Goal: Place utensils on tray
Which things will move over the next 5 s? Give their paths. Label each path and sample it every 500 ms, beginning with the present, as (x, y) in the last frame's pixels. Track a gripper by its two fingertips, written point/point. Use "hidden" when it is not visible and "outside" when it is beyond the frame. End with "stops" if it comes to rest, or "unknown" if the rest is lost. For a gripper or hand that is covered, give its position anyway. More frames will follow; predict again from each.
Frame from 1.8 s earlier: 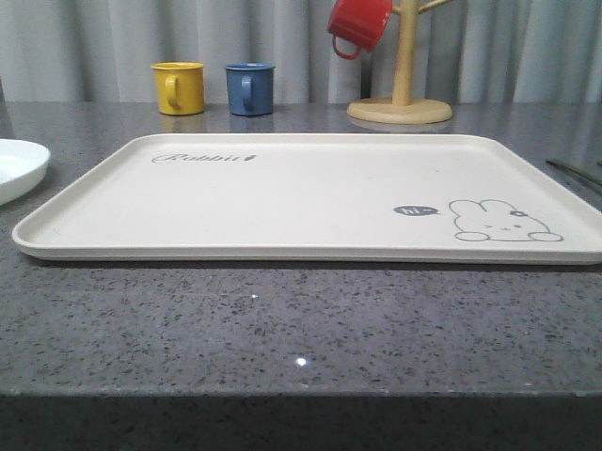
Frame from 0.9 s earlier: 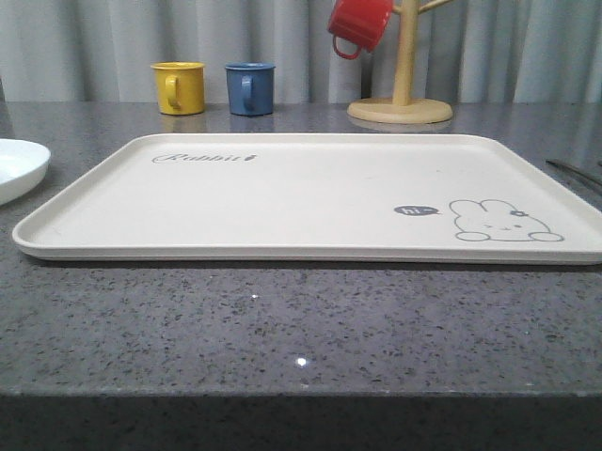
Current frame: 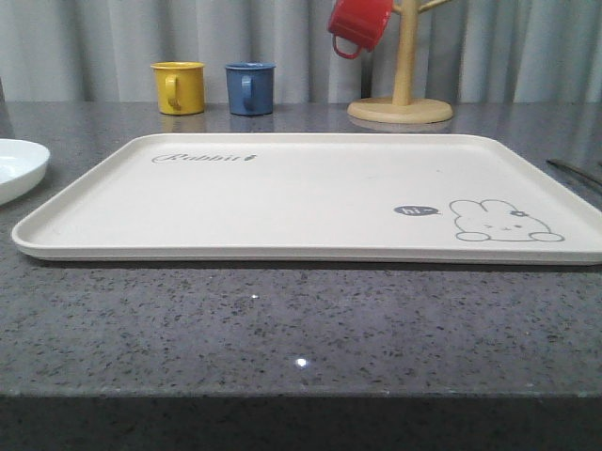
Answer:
white plate: (19, 169) (19, 169) (19, 169) (19, 169) (19, 169) (21, 169) (24, 168) (34, 99) (88, 72) (179, 130) (208, 182)
robot's left gripper: outside outside outside outside outside outside outside outside outside (95, 91)/(96, 91) (114, 150)/(137, 144)

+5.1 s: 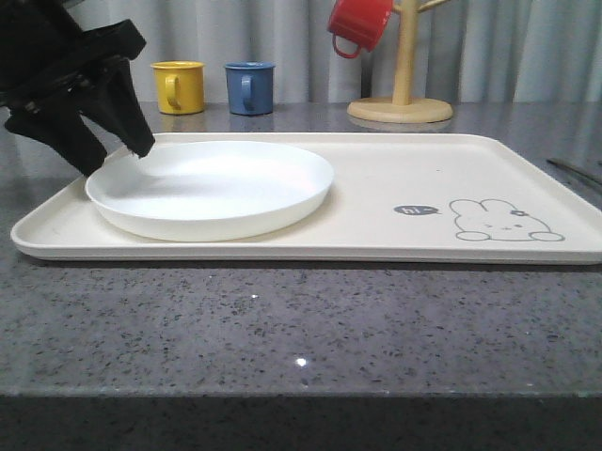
metal fork: (579, 173) (579, 173) (579, 173) (579, 173) (579, 173) (579, 173) (579, 172) (575, 139) (487, 135) (413, 185) (401, 201)
robot's left gripper: (109, 151)/(145, 141) outside outside outside outside outside outside outside outside stops
robot's right gripper: outside outside outside outside outside outside (600, 193)/outside outside (480, 106)/(489, 108) (392, 182)/(400, 184) (376, 170)/(415, 179)

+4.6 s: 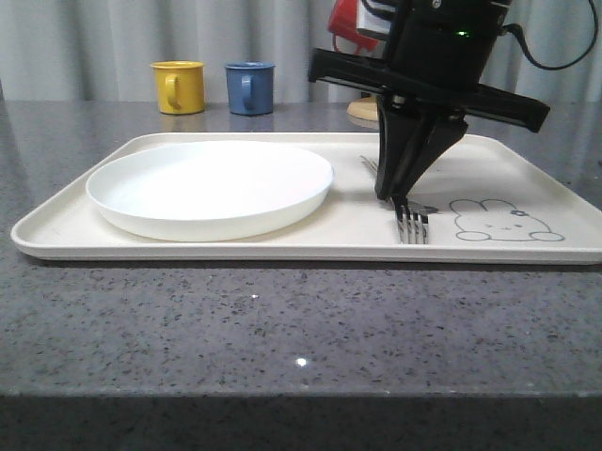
metal chopsticks: (600, 163) (600, 163) (600, 163) (600, 163) (600, 163) (592, 155) (532, 148) (475, 188) (473, 194) (473, 200) (472, 203)
robot's right gripper: (392, 183)/(400, 185) (389, 145)/(429, 153) outside outside outside outside (575, 125)/(594, 130) (476, 180)/(495, 185) (469, 177)/(507, 187) outside outside

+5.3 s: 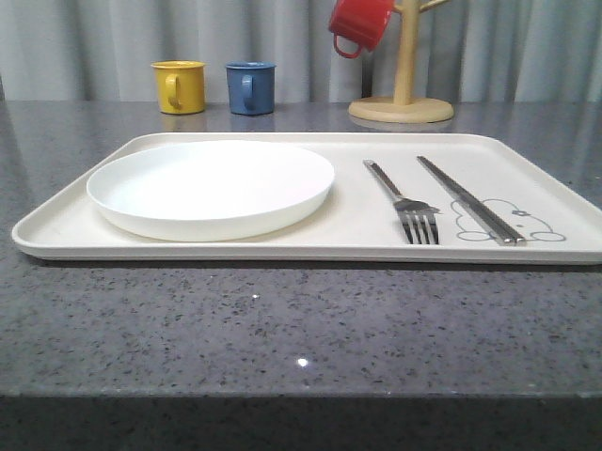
metal spoon: hidden hidden hidden hidden (555, 149) (534, 191) (528, 204) stops
robot's right gripper: outside outside outside outside (581, 121)/(590, 122) (518, 178)/(527, 180) (523, 115)/(560, 123) outside outside outside outside

